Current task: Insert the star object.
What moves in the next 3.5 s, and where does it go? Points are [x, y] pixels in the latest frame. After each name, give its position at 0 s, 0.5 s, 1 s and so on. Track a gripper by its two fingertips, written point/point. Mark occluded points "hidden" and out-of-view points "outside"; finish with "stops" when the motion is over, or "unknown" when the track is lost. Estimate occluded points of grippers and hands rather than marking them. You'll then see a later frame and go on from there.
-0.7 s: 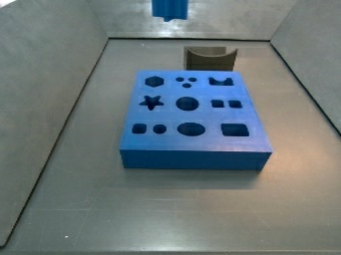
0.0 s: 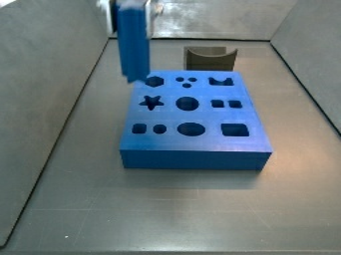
blue star-shaped peg: [134, 42] [140, 58] [146, 74] [154, 78] [156, 78] [148, 80] [154, 91] [160, 101]
blue board with shaped holes: [194, 119] [194, 119] [194, 119] [194, 119] [193, 119] [191, 120] [197, 123] [202, 125]
robot gripper: [112, 34]/[150, 37] [121, 50]/[155, 54] [130, 67]/[159, 71] [137, 71]/[168, 72] [141, 73]/[171, 71] [132, 77]/[162, 74] [139, 89]/[168, 85] [146, 101]/[174, 96]

